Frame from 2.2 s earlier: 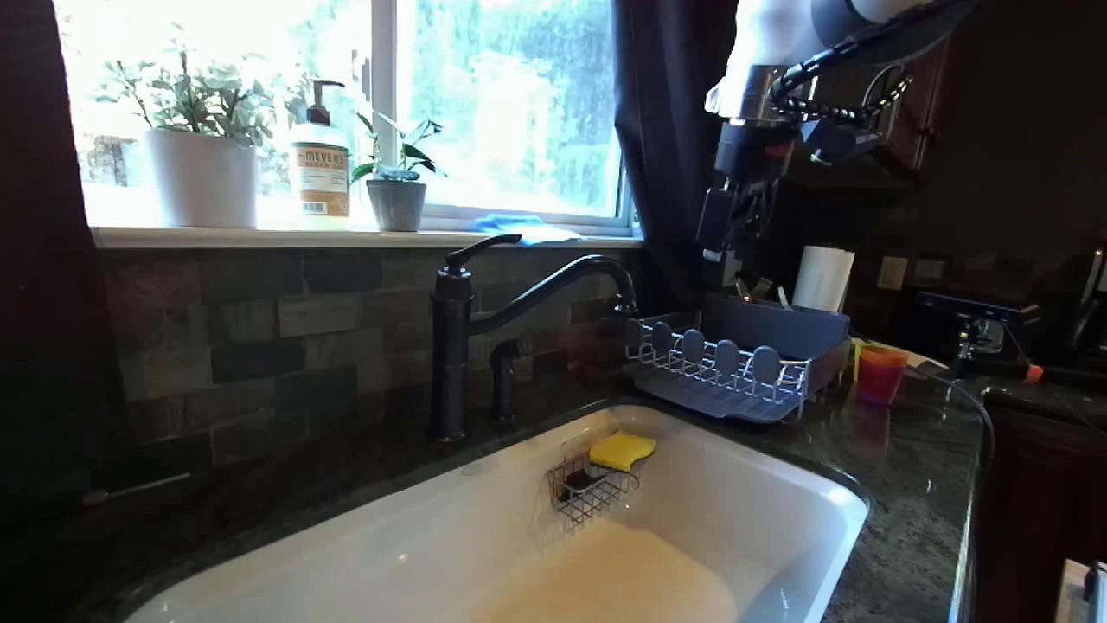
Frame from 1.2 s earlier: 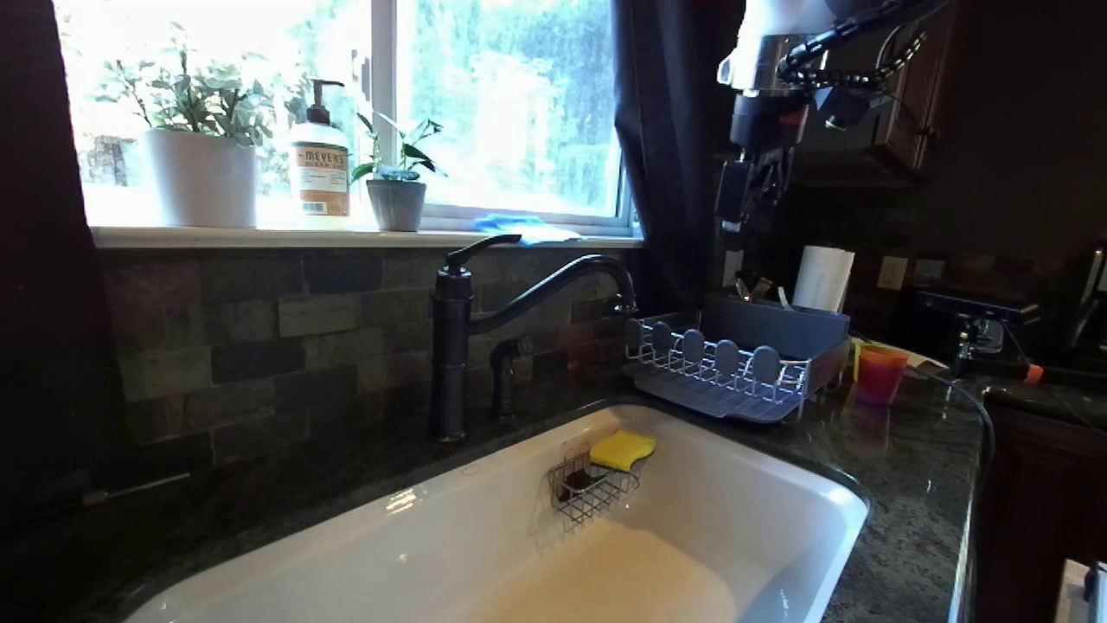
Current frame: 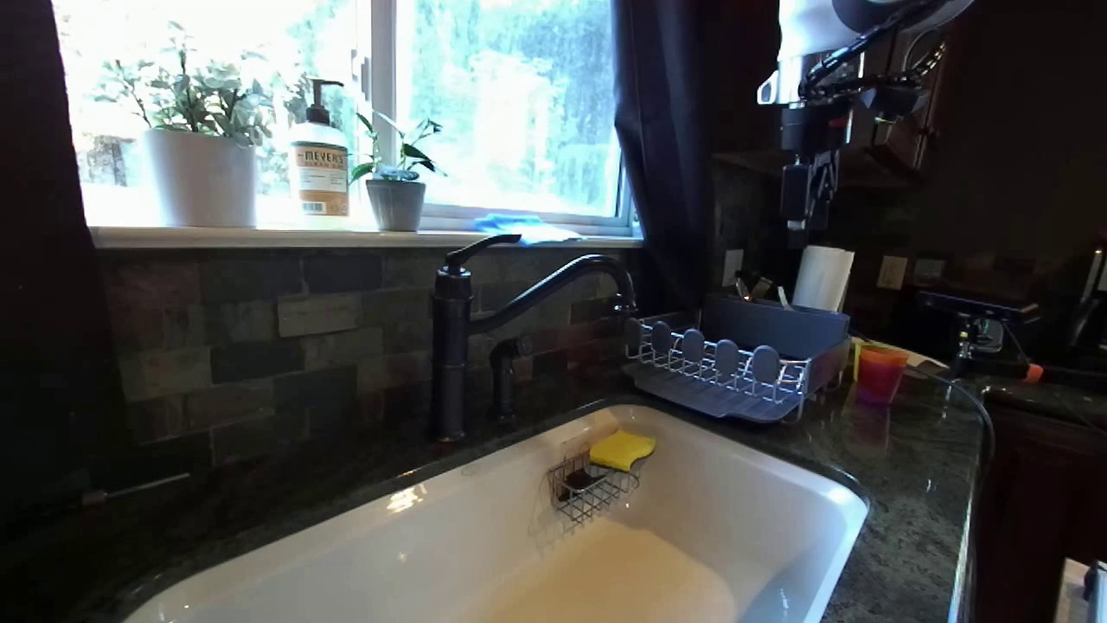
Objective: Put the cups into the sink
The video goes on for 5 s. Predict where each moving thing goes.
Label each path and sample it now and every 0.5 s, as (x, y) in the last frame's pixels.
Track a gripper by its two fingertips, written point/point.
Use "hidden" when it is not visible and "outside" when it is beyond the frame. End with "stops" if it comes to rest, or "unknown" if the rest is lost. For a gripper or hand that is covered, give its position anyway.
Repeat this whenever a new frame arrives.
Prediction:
gripper: (818, 229)/(800, 248) (877, 242)/(859, 258) (903, 261)/(885, 277) (901, 263)/(883, 279) (896, 296)/(880, 314) (903, 325)/(890, 345) (895, 337)/(885, 358) (892, 346)/(883, 367) (883, 354)/(874, 372) (879, 353)/(870, 371) (878, 362)/(872, 373)

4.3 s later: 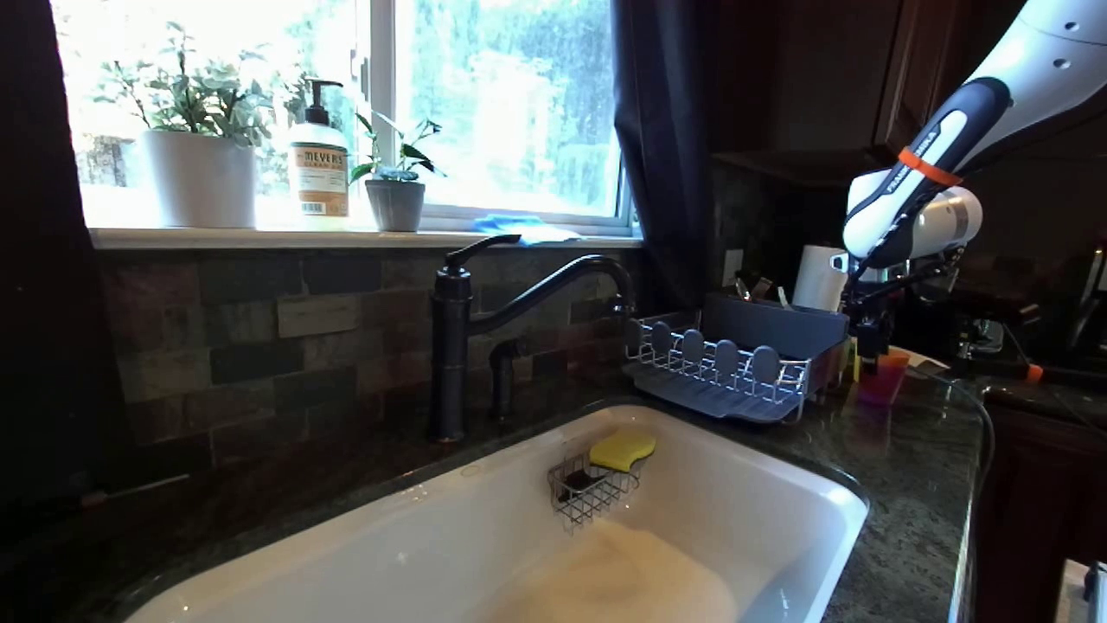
orange plastic cup: (880, 372) (880, 372) (878, 374) (886, 381) (908, 377) (926, 339) (932, 290) (932, 291) (885, 324) (782, 399) (670, 480)
pink plastic cup: (879, 379) (879, 379) (878, 381) (886, 388) (909, 385) (928, 349) (934, 302) (934, 303) (887, 338) (782, 412) (669, 492)
gripper: (881, 354)/(871, 372) (879, 356)/(871, 372) (875, 366)/(872, 371) (878, 368)/(878, 369) (899, 371)/(898, 372) (930, 309)/(930, 309) (939, 254)/(940, 252) (938, 255)/(939, 253) (899, 282)/(901, 280) (822, 421)/(826, 422) (698, 498)/(703, 500)

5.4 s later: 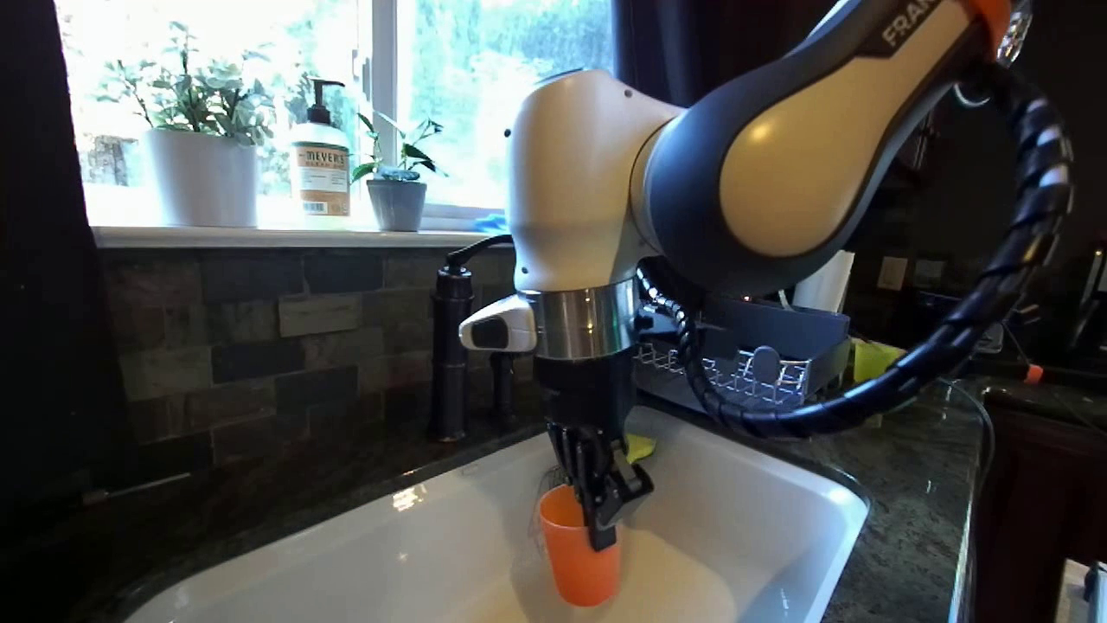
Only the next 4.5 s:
orange plastic cup: (581, 545) (545, 561) (540, 565) (509, 601) hidden hidden hidden hidden hidden hidden
pink plastic cup: (578, 556) (590, 570) (591, 587) stops
gripper: (598, 537)/(601, 540) (559, 556)/(562, 560) (558, 556)/(561, 560) outside outside outside outside (453, 470)/(471, 550) (505, 388)/(492, 450) (530, 320)/(494, 356)

